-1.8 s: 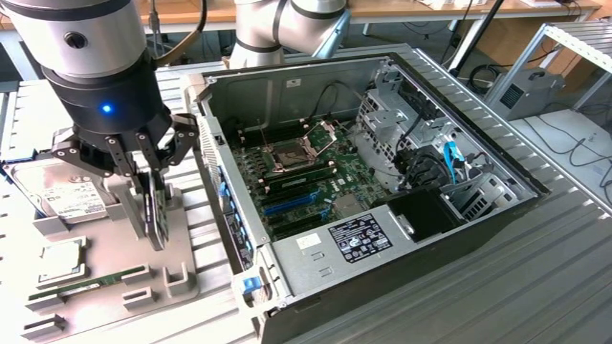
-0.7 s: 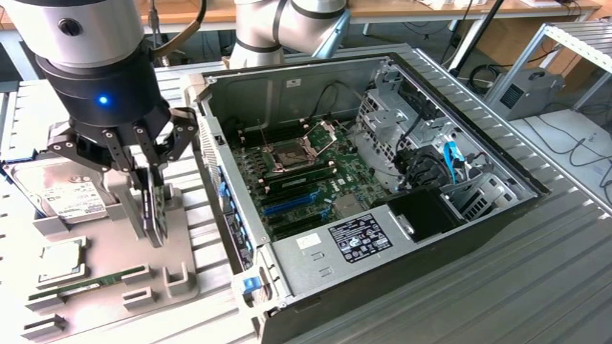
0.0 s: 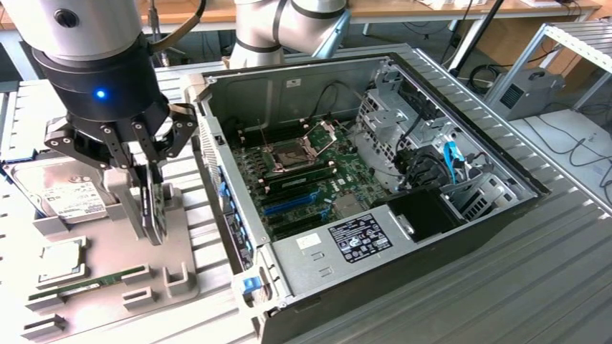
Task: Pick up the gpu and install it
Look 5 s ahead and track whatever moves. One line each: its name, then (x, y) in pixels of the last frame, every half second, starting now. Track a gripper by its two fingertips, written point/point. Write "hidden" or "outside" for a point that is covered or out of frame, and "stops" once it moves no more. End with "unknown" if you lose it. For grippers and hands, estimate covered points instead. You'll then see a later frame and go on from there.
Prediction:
graphics card: (151, 198) (150, 197) (150, 195) (149, 193) (148, 191) (147, 189) (146, 188) (146, 186) (145, 184) stops
gripper: (157, 179)/(142, 182) (156, 177)/(142, 180) (156, 175)/(141, 178) (155, 173)/(140, 176) (154, 171)/(139, 174) (154, 169)/(138, 171) (153, 167)/(138, 169) (152, 165)/(137, 167) (152, 163)/(136, 165) (151, 161)/(135, 163) (150, 158)/(134, 161)

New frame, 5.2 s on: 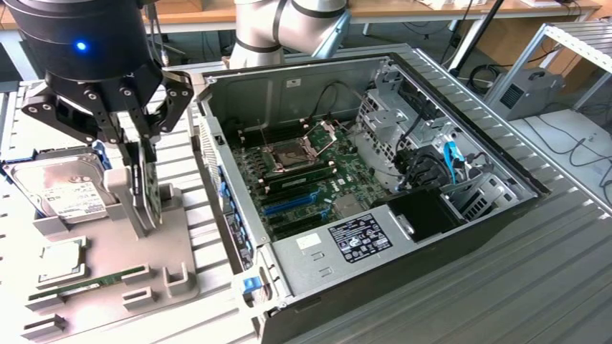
graphics card: (143, 180) (143, 178) (142, 175) (142, 173) (141, 171) (140, 168) (140, 166) (139, 164) (138, 162) stops
gripper: (150, 157)/(134, 160) (149, 155)/(133, 158) (149, 153)/(132, 155) (148, 150)/(131, 153) (147, 148)/(130, 151) (146, 145)/(129, 148) (145, 143)/(128, 145) (145, 141)/(128, 143) (144, 139)/(127, 142) stops

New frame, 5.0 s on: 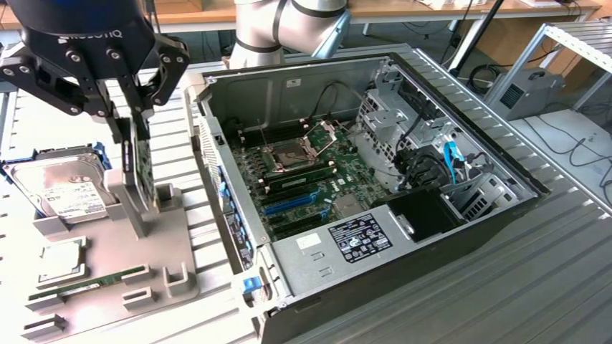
graphics card: (137, 159) (137, 158) (136, 157) (136, 156) (136, 155) (138, 154) (143, 153) (147, 151) (152, 150) (157, 149) (162, 148)
gripper: (143, 135)/(125, 138) (142, 134)/(125, 136) (142, 132)/(124, 135) (141, 131)/(124, 134) (141, 131)/(124, 134) (142, 131)/(125, 134) (149, 130)/(132, 132) (154, 129)/(137, 131) (160, 128)/(143, 131) (164, 127)/(147, 130) (168, 127)/(151, 129)

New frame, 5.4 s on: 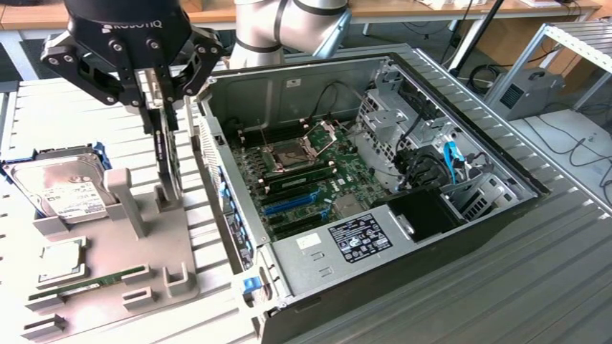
graphics card: (165, 147) (171, 145) (176, 144) (181, 142) (184, 140) (204, 140) (249, 140) (267, 141) (278, 143) (289, 144) (300, 145)
gripper: (171, 126)/(154, 129) (175, 125)/(159, 128) (181, 124)/(165, 127) (187, 123)/(171, 126) (191, 123)/(175, 125) (205, 121)/(189, 123) (254, 120)/(240, 122) (283, 127)/(271, 129) (296, 130)/(285, 132) (300, 130)/(289, 132) (304, 131)/(293, 133)

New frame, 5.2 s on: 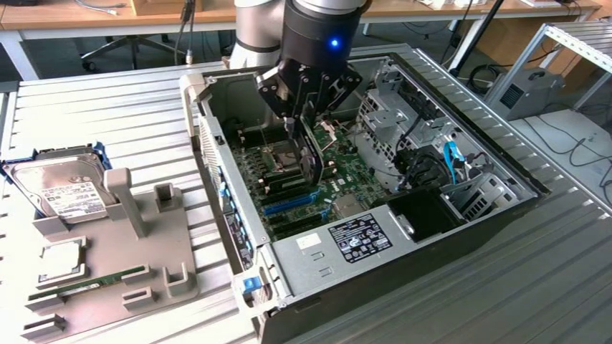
graphics card: (304, 145) (307, 145) (311, 146) (315, 146) (318, 146) (321, 146) (324, 146) (327, 145) (330, 145) stops
gripper: (306, 131)/(295, 133) (309, 132)/(298, 134) (312, 133)/(301, 134) (316, 133)/(306, 135) (319, 134)/(309, 136) (323, 135)/(312, 136) (327, 135)/(317, 137) (330, 136)/(320, 138) (333, 136)/(324, 138) (337, 137)/(327, 138) (339, 136)/(329, 138)

